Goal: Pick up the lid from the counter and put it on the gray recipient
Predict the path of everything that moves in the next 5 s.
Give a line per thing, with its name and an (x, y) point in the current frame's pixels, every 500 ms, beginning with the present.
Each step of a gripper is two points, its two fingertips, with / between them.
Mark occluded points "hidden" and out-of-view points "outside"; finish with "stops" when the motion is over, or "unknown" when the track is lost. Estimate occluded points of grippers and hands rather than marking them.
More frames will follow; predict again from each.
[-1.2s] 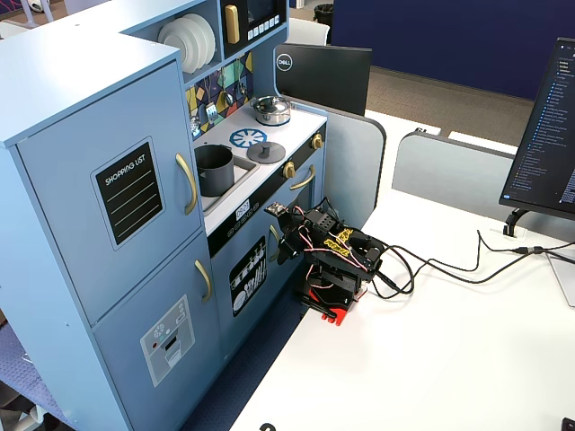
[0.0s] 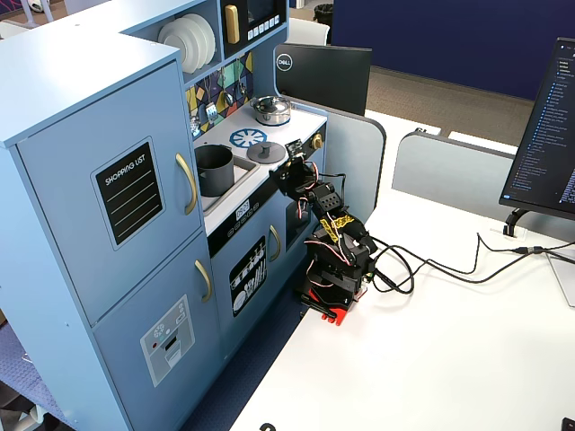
gray lid: (266, 152) (266, 152) (266, 152) (266, 152) (267, 152) (266, 145) (253, 131) (229, 129) (210, 145) (210, 152) (212, 154)
black robot gripper: (270, 175)/(274, 172) (266, 163)/(269, 160) (260, 156)/(267, 151) (255, 154)/(266, 147) (254, 150)/(265, 144) (259, 142)/(264, 138) (246, 128)/(251, 124) (223, 128)/(226, 122) (203, 143)/(206, 138) (201, 150)/(205, 145) (201, 155)/(208, 148)

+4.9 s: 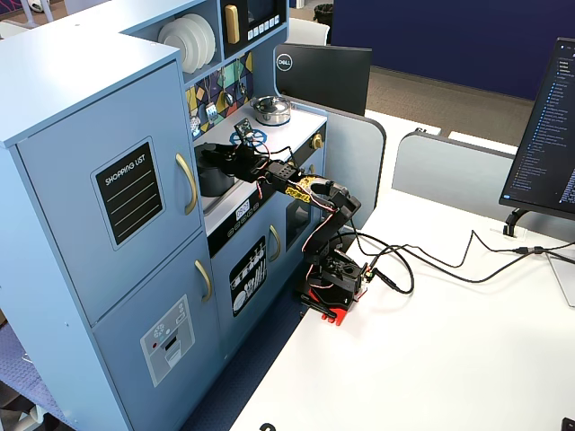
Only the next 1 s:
black robot gripper: (202, 154)/(207, 148) (206, 159)/(219, 148) (240, 202)/(248, 195)

